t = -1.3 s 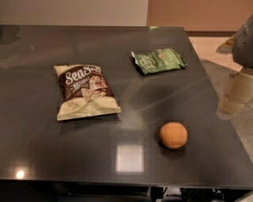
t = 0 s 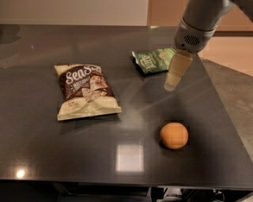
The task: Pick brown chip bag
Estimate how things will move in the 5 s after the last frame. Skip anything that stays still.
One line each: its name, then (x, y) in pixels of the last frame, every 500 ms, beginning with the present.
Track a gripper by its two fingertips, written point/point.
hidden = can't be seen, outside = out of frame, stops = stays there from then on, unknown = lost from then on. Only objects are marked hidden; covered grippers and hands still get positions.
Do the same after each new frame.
brown chip bag: (86, 92) (86, 92) (86, 92) (86, 92) (86, 92) (86, 92) (86, 92) (86, 90) (85, 82) (86, 76) (86, 64)
robot gripper: (169, 88)/(178, 46) (143, 84)/(161, 50) (116, 80)/(145, 54) (96, 80)/(128, 56) (80, 83)/(114, 58) (71, 89)/(104, 63) (73, 94)/(103, 68) (77, 95)/(102, 73) (83, 84)/(95, 73) (85, 71)/(92, 65) (86, 57)/(91, 53)

